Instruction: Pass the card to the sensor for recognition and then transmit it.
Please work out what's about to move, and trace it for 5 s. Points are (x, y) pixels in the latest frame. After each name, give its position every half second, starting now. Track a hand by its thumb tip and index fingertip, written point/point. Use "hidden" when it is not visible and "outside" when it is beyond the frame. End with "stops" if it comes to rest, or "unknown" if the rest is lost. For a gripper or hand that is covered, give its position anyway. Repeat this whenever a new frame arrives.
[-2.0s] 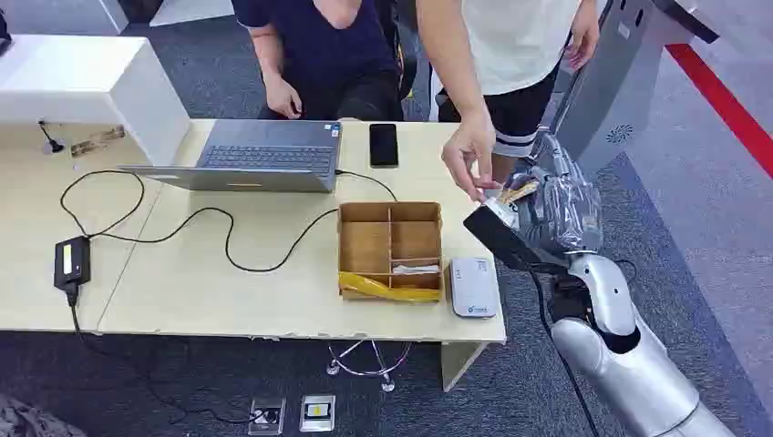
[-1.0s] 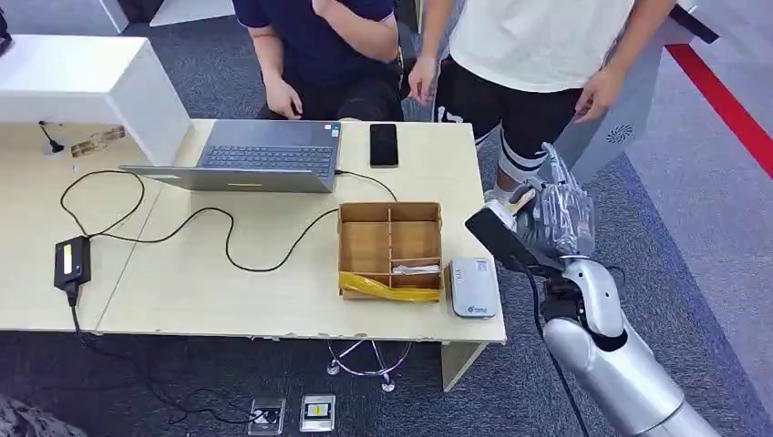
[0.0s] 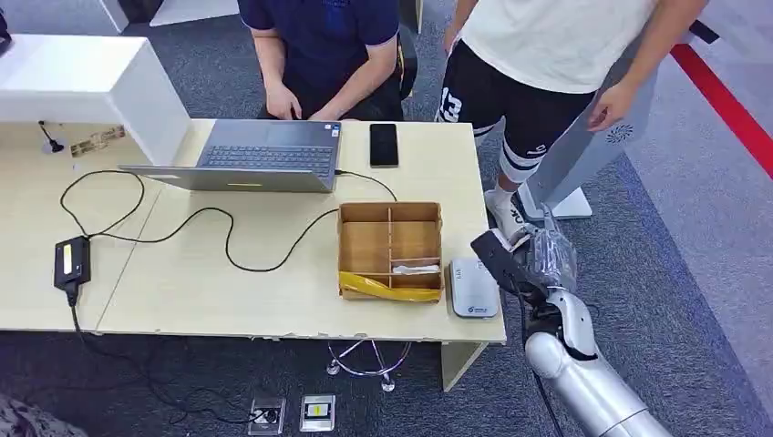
yellow patterned card: (517, 244) (510, 255) (502, 267) (500, 271) (499, 278) (504, 276) (552, 210) (522, 130) (499, 109) (469, 122) (445, 93)
robot hand: (518, 250)/(521, 237) (511, 261)/(513, 248) (505, 273)/(505, 260) (503, 278)/(502, 265) (502, 284)/(501, 272) (507, 282)/(507, 269) (551, 218)/(552, 204) (521, 138)/(523, 121) (502, 116)/(503, 100) (507, 135)/(530, 86) (544, 160)/(590, 91)
standing person's left hand (as seen in the image): (451, 53)/(447, 57) (447, 54)/(443, 58) (443, 56)/(440, 59) (442, 56)/(438, 60) (441, 58)/(437, 62) (438, 82)/(429, 89) (482, 95)/(478, 111) (481, 100)/(468, 116) (483, 107)/(469, 121) (462, 118)/(453, 126) (445, 86)/(438, 92)
standing person's right hand (as seen in the image): (591, 123)/(589, 132) (588, 119)/(586, 129) (585, 115)/(583, 126) (586, 113)/(585, 124) (587, 111)/(586, 122) (587, 113)/(586, 124) (593, 100)/(594, 111) (592, 93)/(592, 103) (592, 90)/(590, 100) (591, 93)/(589, 104) (588, 103)/(586, 112)
seated person's left hand (as seen in the image): (300, 113)/(291, 120) (300, 113)/(291, 120) (300, 113)/(291, 120) (300, 113)/(291, 120) (300, 113)/(291, 120) (300, 113)/(291, 120) (300, 113)/(291, 120) (296, 106)/(289, 121) (297, 106)/(289, 128) (297, 107)/(286, 133) (296, 106)/(283, 133)

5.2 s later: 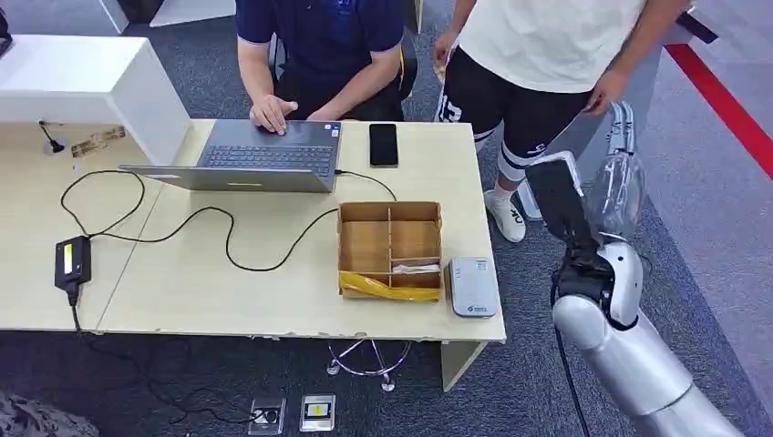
yellow patterned card: (440, 71) (431, 91) (435, 93) (441, 113) (440, 135) (436, 144) stops
robot hand: (565, 171)/(615, 104) (560, 218)/(645, 153) (513, 247)/(574, 169) (467, 264)/(498, 185) (429, 282)/(443, 204) (414, 287)/(423, 214) (406, 289)/(413, 222) (406, 289)/(410, 229) (406, 288)/(408, 237) (407, 280)/(409, 250) (408, 274)/(411, 253)
standing person's left hand (as seen in the image): (443, 63)/(437, 69) (434, 80)/(426, 83) (438, 81)/(431, 86) (446, 100)/(437, 105) (447, 119)/(438, 124) (442, 105)/(433, 110) (438, 87)/(429, 92) stops
seated person's left hand (as seen in the image): (296, 106)/(283, 133) (296, 107)/(281, 133) (294, 105)/(280, 128) (304, 101)/(297, 114) (307, 112)/(297, 119) stops

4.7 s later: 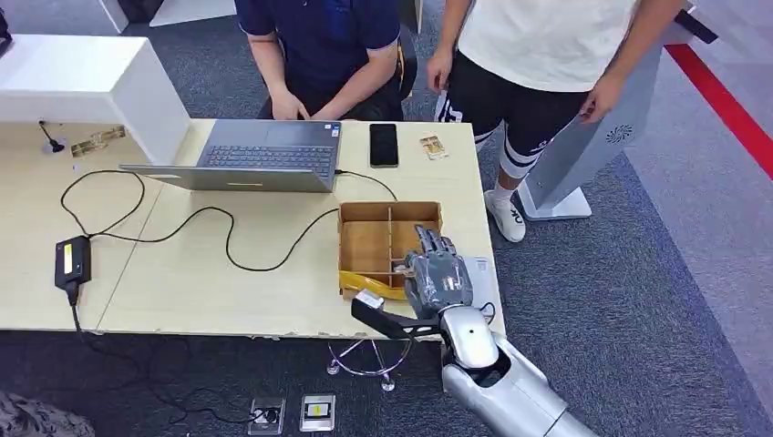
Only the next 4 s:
yellow patterned card: (415, 262) (415, 262) hidden (464, 139) (455, 93) (453, 85) (442, 124) (431, 138) (430, 141)
robot hand: (407, 276)/(409, 255) (409, 272)/(412, 252) (412, 261)/(414, 244) (446, 164)/(449, 146) (454, 99)/(457, 82) (461, 92)/(465, 71) (464, 122)/(477, 45) (505, 128)/(558, 68) (630, 238)/(702, 168)
standing person's left hand (as seen in the image): (443, 87)/(435, 92) (443, 87)/(435, 92) (438, 91)/(430, 97) (441, 79)/(450, 100) (448, 79)/(442, 115) (448, 81)/(447, 103) (436, 116)/(432, 127) (435, 124)/(422, 132) (458, 91)/(451, 97)
standing person's right hand (as seen in the image): (581, 112)/(582, 122) (580, 112)/(581, 122) (580, 112)/(581, 122) (583, 107)/(583, 118) (581, 103)/(581, 115) (579, 105)/(579, 116) (583, 106)/(585, 117) (601, 91)/(603, 104) (566, 115)/(568, 128)
seated person's left hand (as seen in the image): (308, 116)/(296, 121) (308, 116)/(296, 121) (308, 116)/(296, 121) (308, 116)/(296, 121) (308, 116)/(296, 121) (309, 116)/(297, 121) (302, 105)/(300, 116) (295, 105)/(287, 127) (295, 106)/(289, 128)

